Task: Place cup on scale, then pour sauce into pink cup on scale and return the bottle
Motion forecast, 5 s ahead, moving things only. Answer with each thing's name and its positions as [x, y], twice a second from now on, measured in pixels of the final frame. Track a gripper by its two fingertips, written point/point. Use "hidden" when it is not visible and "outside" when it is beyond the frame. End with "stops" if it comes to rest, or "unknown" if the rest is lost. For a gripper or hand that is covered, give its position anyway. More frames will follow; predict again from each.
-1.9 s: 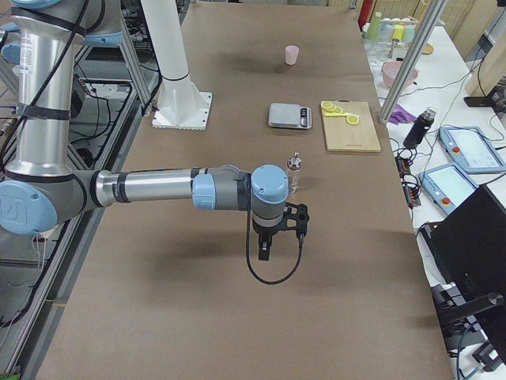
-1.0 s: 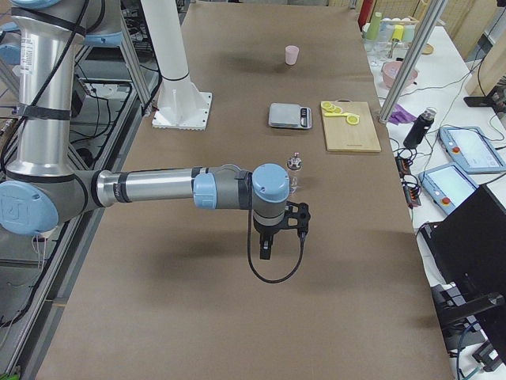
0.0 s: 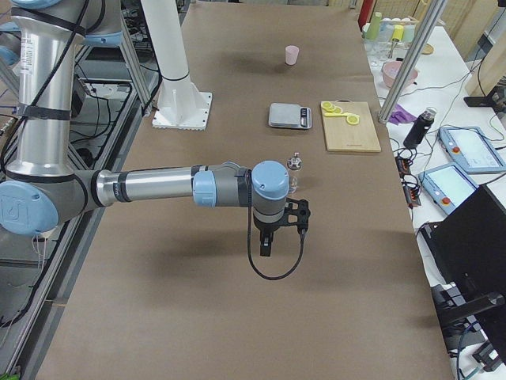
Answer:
pink cup: [292, 55] [292, 55] [292, 55] [292, 55] [292, 55] [292, 55] [292, 54] [294, 50] [296, 46] [298, 50] [298, 63]
robot's left gripper: outside outside [300, 9]/[304, 15] [294, 36]/[298, 42] [291, 45]/[294, 51] [290, 47]/[292, 52] [288, 49]/[290, 54] [288, 52]/[288, 54] [289, 46]/[289, 46] [298, 43]/[298, 43] [288, 66]/[288, 66]

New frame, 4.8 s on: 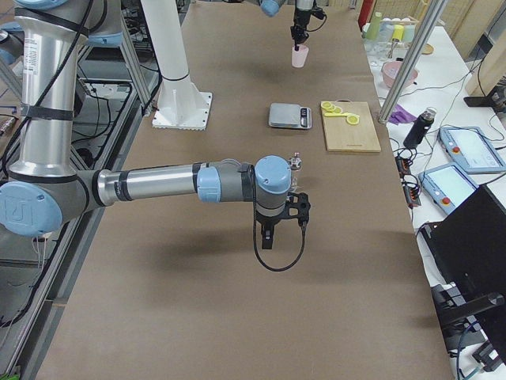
pink cup: [300, 56] [296, 72] [293, 87] [289, 103] stops
robot's left gripper: [294, 54]/[294, 54] [287, 80]/[287, 80] [289, 94]/[289, 95] [283, 100]/[283, 100] [283, 100]/[283, 100] [279, 85]/[286, 89] [281, 59]/[292, 64] stops
robot's right gripper: [267, 217]/[266, 244] [267, 217]/[266, 244] [267, 217]/[267, 243] [267, 216]/[267, 243] [268, 216]/[268, 242] [270, 212]/[270, 239] [273, 192]/[276, 218] [266, 142]/[270, 163] [267, 124]/[272, 144] [267, 143]/[271, 160] [265, 163]/[271, 180]

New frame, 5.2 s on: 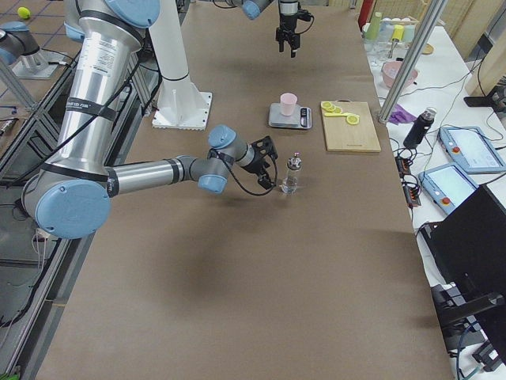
clear glass sauce bottle: [292, 175] [292, 175] [292, 175] [292, 175] [292, 175] [292, 175] [292, 175] [296, 170] [303, 158] [309, 147] [315, 135]
robot's right gripper: [268, 168]/[274, 186] [277, 167]/[283, 183] [280, 164]/[287, 181] [282, 175]/[290, 191] [290, 173]/[297, 189] [292, 172]/[299, 187] [293, 173]/[299, 187] [295, 170]/[300, 181] [302, 157]/[308, 169] [311, 143]/[317, 154] [317, 133]/[324, 144]

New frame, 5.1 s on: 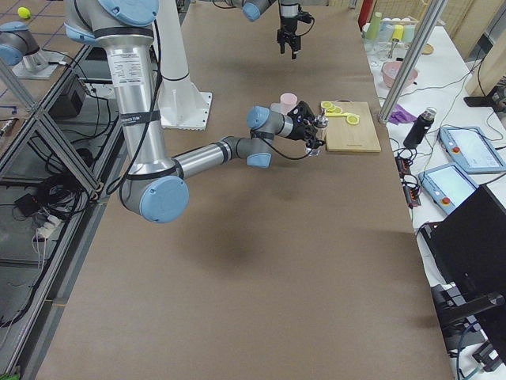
clear glass sauce bottle: [316, 134] [310, 123] [305, 122] [300, 125] [296, 127] [300, 123] [302, 120] [304, 118] [305, 115] [305, 113] [303, 111]
robot's left gripper: [282, 57]/[292, 62] [287, 52]/[296, 57] stops
robot's right gripper: [317, 133]/[324, 144] [313, 125]/[320, 131] [305, 127]/[312, 125] [298, 130]/[305, 125] [298, 131]/[304, 124] [301, 127]/[307, 118] [305, 125]/[311, 116] [307, 125]/[313, 115] [309, 120]/[314, 109] [308, 118]/[313, 106] [306, 117]/[311, 104]

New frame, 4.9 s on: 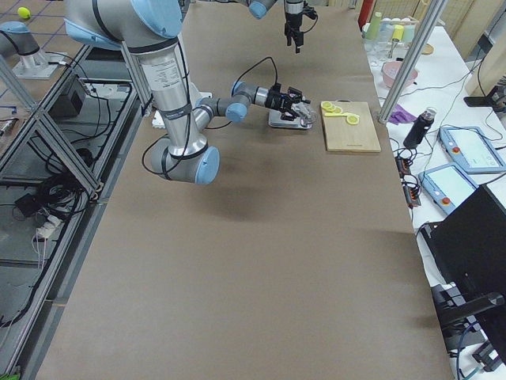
clear glass sauce bottle: [303, 111] [302, 113] [302, 115] [304, 113] [310, 116] [313, 130] [307, 151] [302, 174] [298, 181] [297, 185] [297, 185]
robot's right gripper: [306, 117]/[311, 104] [306, 116]/[310, 103] [304, 117]/[309, 107] [305, 117]/[311, 109] [314, 118]/[320, 118] [316, 134]/[321, 140] [310, 151]/[313, 162] [305, 173]/[307, 185] [302, 179]/[304, 192] [301, 184]/[302, 196] [301, 184]/[303, 196]

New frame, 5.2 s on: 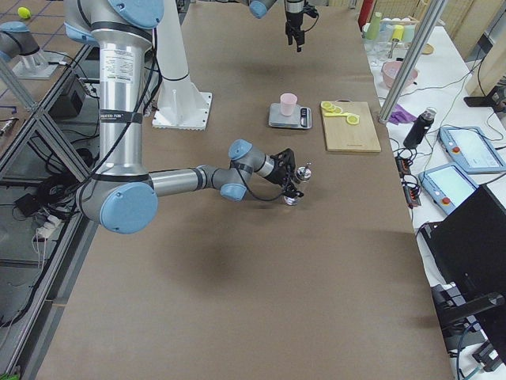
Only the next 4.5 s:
robot's left gripper: [289, 48]/[297, 55] [289, 48]/[297, 55] [289, 49]/[297, 55] [289, 49]/[297, 55] [289, 49]/[297, 55] [289, 49]/[297, 55] [289, 49]/[296, 55] [290, 47]/[297, 53] [304, 34]/[310, 41] outside/[312, 8]
robot's right gripper: [301, 184]/[303, 196] [300, 181]/[301, 198] [299, 181]/[300, 199] [290, 179]/[291, 197] [276, 178]/[276, 197] [262, 164]/[262, 185] [272, 156]/[274, 179] [295, 164]/[299, 188] [298, 211]/[303, 236] [283, 226]/[284, 251]

